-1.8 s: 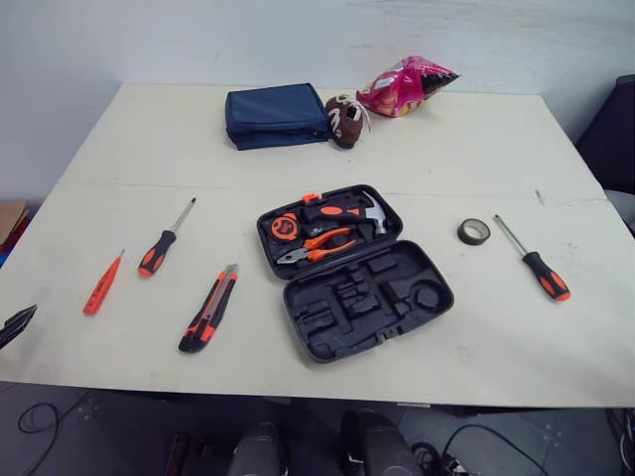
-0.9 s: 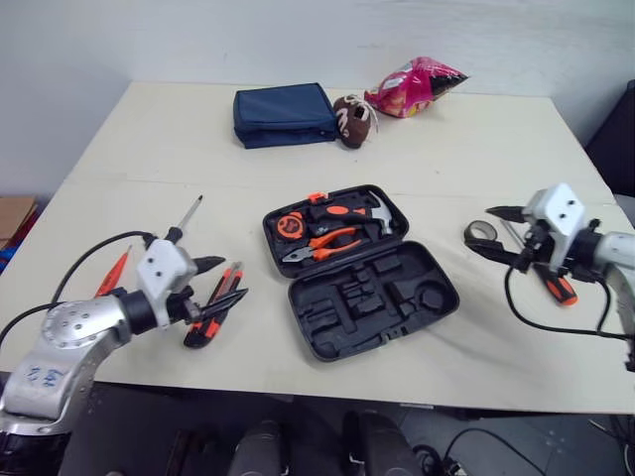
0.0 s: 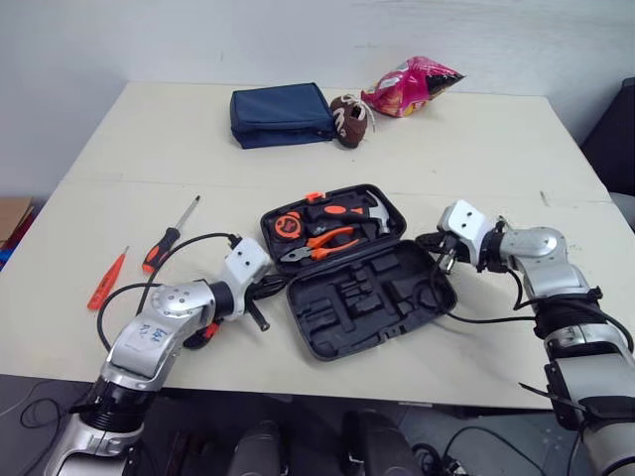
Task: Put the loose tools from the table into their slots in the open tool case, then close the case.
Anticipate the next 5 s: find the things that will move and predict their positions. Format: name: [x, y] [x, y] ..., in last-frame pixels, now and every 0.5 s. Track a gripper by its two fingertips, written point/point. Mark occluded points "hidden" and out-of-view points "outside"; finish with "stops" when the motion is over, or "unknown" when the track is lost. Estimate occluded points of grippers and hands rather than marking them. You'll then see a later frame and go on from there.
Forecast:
black tool case: [356, 271] [359, 289] [361, 305] stops
black and orange Phillips screwdriver: [168, 239] [172, 237] [176, 236] [175, 237] [175, 238] [172, 240] [173, 239] [175, 236] [213, 252] [260, 273] [306, 293]
left gripper: [289, 278]/[290, 282] [292, 281]/[292, 285] [275, 283]/[276, 289] [177, 279]/[182, 291] [79, 276]/[87, 294] [0, 270]/[17, 292] [75, 251]/[109, 268] [155, 238]/[186, 251] [204, 251]/[225, 265] [246, 271]/[258, 287] [287, 290]/[290, 308]
right gripper: [416, 239]/[415, 243] [420, 269]/[420, 274] [424, 294]/[424, 298] outside outside outside [498, 242]/[467, 289] [448, 245]/[423, 300] [434, 249]/[411, 305] [432, 252]/[411, 308] [430, 256]/[411, 311]

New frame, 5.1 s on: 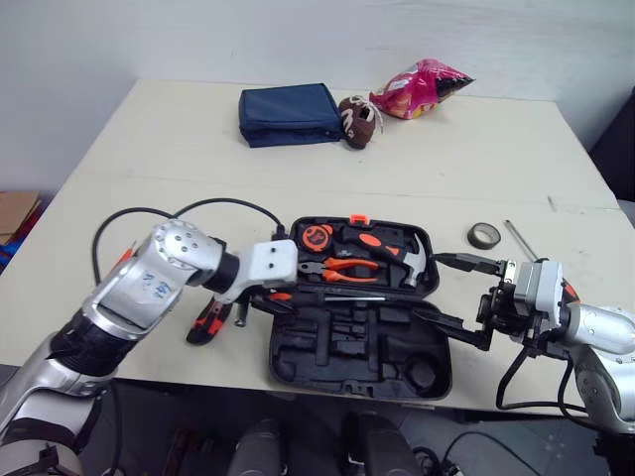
black and orange Phillips screwdriver: [316, 297] [327, 302] [338, 306] [341, 306] [342, 306] [347, 309] [341, 308] [339, 308] stops
black and orange flathead screwdriver: [547, 268] [548, 270] [550, 272] [551, 273] [552, 273] [557, 278] [550, 273] [548, 273] [547, 273] [547, 272] [544, 269]
orange voltage tester pen: [115, 276] [117, 274] [119, 273] [120, 272] [122, 272] [129, 270] [121, 275] [118, 277] [117, 278] [116, 278] [112, 281]
left gripper: [296, 294]/[297, 312] [309, 297]/[309, 316] [322, 300]/[321, 320] [337, 297]/[336, 307] [349, 299]/[348, 304] [360, 304]/[359, 309] [317, 275]/[317, 280] [139, 280]/[141, 283] [49, 264]/[78, 279] [161, 240]/[190, 282] [274, 245]/[284, 304]
right gripper: [430, 257]/[411, 311] [436, 268]/[418, 323] [441, 278]/[426, 335] [445, 275]/[426, 327] [456, 278]/[432, 325] [465, 289]/[440, 334] [529, 295]/[496, 337] outside [633, 317]/[616, 355] [611, 299]/[578, 323] [578, 281]/[543, 293]

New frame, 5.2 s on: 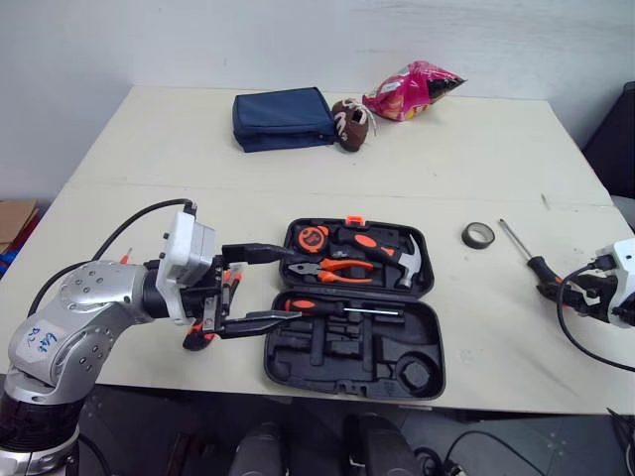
black and orange flathead screwdriver: [541, 268] [535, 263] [431, 265] [387, 327] [388, 324] [386, 325] [385, 327] [382, 330] [373, 327] stops
left gripper: [297, 253]/[303, 314] [296, 265]/[298, 331] [287, 277]/[286, 342] [274, 288]/[278, 348] [272, 292]/[277, 351] [269, 290]/[275, 349] [266, 287]/[272, 345] [263, 287]/[269, 342] [264, 288]/[270, 343] [190, 272]/[203, 315] [25, 290]/[27, 293]
right gripper: [568, 278]/[537, 288] [550, 275]/[534, 284] [451, 267]/[444, 287] [409, 317]/[405, 346] [410, 314]/[406, 340] [398, 315]/[395, 334] [384, 317]/[383, 326] [370, 320]/[370, 326] [360, 321]/[360, 327] [442, 303]/[437, 313] [630, 290]/[599, 327]

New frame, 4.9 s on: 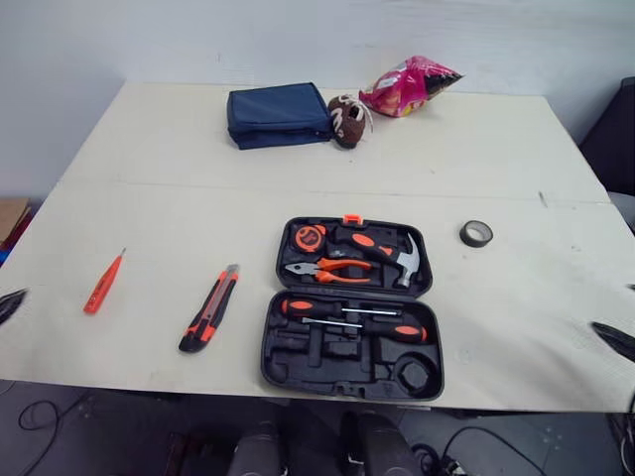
orange voltage tester pen: [103, 285] [96, 291] [102, 286] [104, 282] [120, 283] [194, 289] [268, 295] [302, 304] [309, 315] [317, 326] [319, 330]
left gripper: [25, 290]/[27, 293] outside [14, 285]/[61, 299] [72, 286]/[115, 292] [107, 278]/[145, 284] [182, 284]/[203, 295] [256, 289]/[261, 306] [291, 298]/[290, 316] [301, 308]/[299, 325] [310, 319]/[309, 334] [311, 321]/[313, 342]
right gripper: [629, 287]/[590, 323] [633, 302]/[632, 343] [524, 243]/[493, 288] [444, 267]/[429, 327] [442, 267]/[428, 326] [444, 274]/[432, 332] [447, 281]/[435, 338] [448, 287]/[437, 344] [449, 292]/[439, 350] [450, 297]/[440, 356] [452, 301]/[442, 359]

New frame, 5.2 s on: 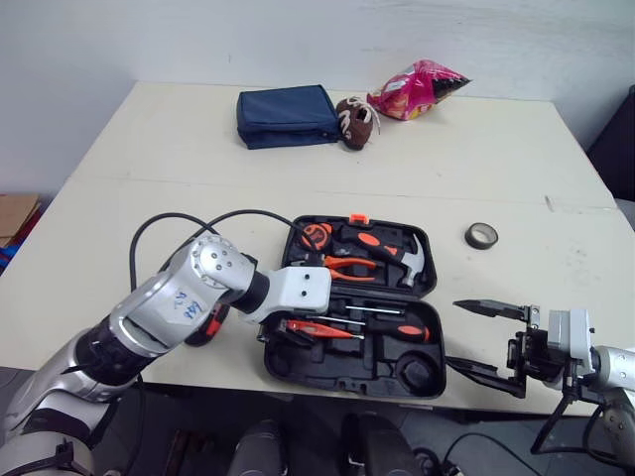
black and orange utility knife: [214, 304] [217, 302] [216, 303] [215, 306] [215, 307] [212, 309] [213, 309] [214, 308] [215, 307] [237, 303] [281, 310]
left gripper: [310, 319]/[313, 344] [330, 326]/[329, 331] [329, 325]/[328, 330] [316, 317]/[315, 322] [156, 256]/[183, 280] [47, 258]/[90, 283] [119, 271]/[160, 294] [180, 292]/[218, 305] [208, 307]/[240, 312] [230, 301]/[246, 314] [275, 302]/[278, 327]
right gripper: [452, 302]/[443, 359] [456, 309]/[447, 366] [457, 307]/[446, 362] [481, 298]/[466, 350] [605, 305]/[577, 349] [633, 303]/[618, 343] [533, 262]/[508, 307] [471, 259]/[449, 310] [444, 265]/[426, 320] [448, 280]/[433, 336] [451, 301]/[443, 360]

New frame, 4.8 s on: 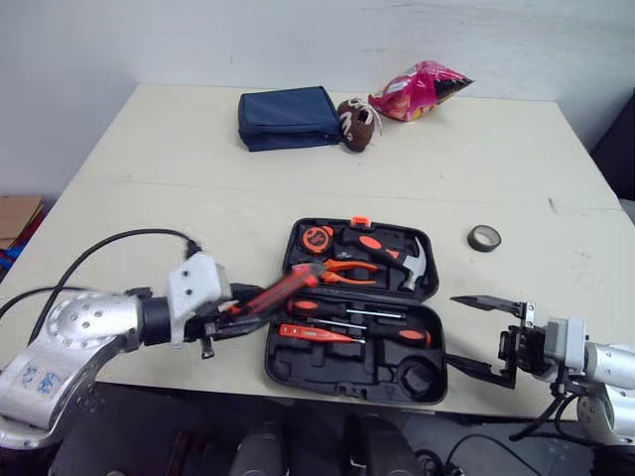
black and orange utility knife: [270, 298] [297, 326] [324, 354] [335, 370] stops
left gripper: [266, 291]/[270, 317] [288, 319]/[289, 342] [310, 347]/[309, 366] [329, 356]/[328, 386] [354, 359]/[353, 371] [329, 334]/[334, 345] [270, 291]/[284, 312] [212, 248]/[235, 278] [177, 224]/[208, 257] [158, 213]/[195, 245] [264, 211]/[284, 260]
right gripper: [449, 297]/[440, 356] [454, 307]/[446, 366] [459, 317]/[451, 376] [465, 326]/[459, 384] [474, 332]/[466, 389] [509, 328]/[499, 381] [561, 317]/[547, 364] [614, 307]/[596, 347] [626, 274]/[595, 309] [611, 226]/[563, 257] [500, 203]/[481, 236]

